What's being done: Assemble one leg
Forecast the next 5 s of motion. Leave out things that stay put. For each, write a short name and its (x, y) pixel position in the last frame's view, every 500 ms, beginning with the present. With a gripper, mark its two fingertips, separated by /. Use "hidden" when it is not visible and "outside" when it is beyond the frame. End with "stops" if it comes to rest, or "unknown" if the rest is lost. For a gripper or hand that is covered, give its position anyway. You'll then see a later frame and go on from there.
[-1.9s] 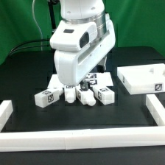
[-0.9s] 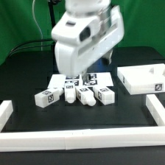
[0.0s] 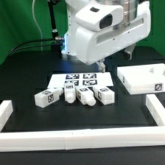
white table leg with markers: (104, 94) (104, 94) (104, 94) (105, 94) (106, 91) (105, 86) (104, 85) stops
gripper: (106, 70)/(125, 60) (99, 82)/(117, 73) (99, 93)/(117, 83) (101, 100)/(119, 90) (106, 97)/(114, 93) (106, 82)/(114, 79) (105, 86)/(112, 82) (100, 88)/(116, 80) (89, 85)/(109, 76) (86, 88)/(105, 79) (80, 99)/(100, 89)

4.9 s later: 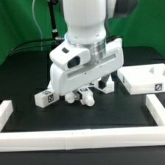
white table leg with markers: (85, 96) (86, 96) (81, 86) (77, 76) (73, 69) (48, 76) (34, 83) (30, 85) stops
gripper: (81, 97)/(100, 87) (79, 101)/(98, 91) (85, 98)/(94, 94) (79, 76)/(87, 72) (69, 73)/(77, 69) (49, 78)/(56, 73) (25, 90)/(33, 84) (25, 91)/(36, 83) (34, 80)/(53, 71) (64, 71)/(83, 64) (82, 66)/(102, 62)

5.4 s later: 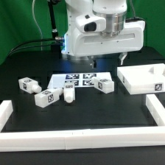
white square tabletop: (148, 79) (148, 79) (148, 79) (148, 78) (146, 77) (125, 56) (122, 61) (116, 64) (117, 71) (120, 93) (118, 103)
gripper: (96, 67)/(117, 64) (103, 69)/(124, 67) (117, 77)/(138, 76) (123, 79)/(135, 78) (121, 75)/(123, 74) (94, 55)/(96, 54) (94, 61)/(96, 61) (83, 63)/(85, 63) (83, 73)/(85, 72) (82, 92)/(84, 91) (78, 100)/(80, 99)

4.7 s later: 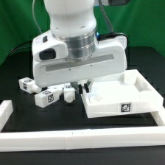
white square tabletop: (120, 94) (117, 109) (121, 115) (120, 114) (120, 114) (121, 115) stops
gripper: (82, 92)/(84, 92) (79, 104)/(81, 104) (83, 115)/(85, 115) (82, 115)/(84, 115) (82, 115)/(85, 115) (83, 115)/(86, 115) (87, 94)/(111, 92) (93, 90)/(120, 87) (101, 80)/(123, 75) (100, 79)/(122, 75) (96, 80)/(117, 75)

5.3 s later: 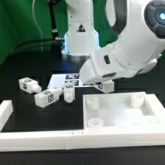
white table leg with markers: (104, 85) (105, 84) (107, 83) (108, 79) (109, 74) (122, 67) (122, 70) (122, 72) (124, 76) (149, 81) (149, 90)
gripper: (99, 82)/(119, 78) (101, 85)/(120, 81) (106, 85)/(115, 83) (105, 75)/(115, 74) (105, 76)/(115, 74) (116, 66)/(128, 64) (114, 69)/(126, 68) (113, 66)/(127, 66) (113, 69)/(127, 68) (141, 74)/(156, 72) (139, 81)/(153, 79)

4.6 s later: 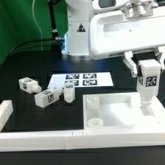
white table leg with markers: (148, 81) (149, 93) (152, 98) (152, 100) (150, 102) (150, 102) (150, 102) (150, 103) stops
gripper: (141, 75)/(156, 72) (141, 84)/(155, 82) (147, 92)/(160, 89) (143, 98)/(156, 95) (137, 100)/(162, 96) (132, 91)/(164, 87) (136, 94)/outside (142, 95)/(163, 94) (145, 93)/(159, 96) (148, 92)/(156, 97) (135, 95)/outside

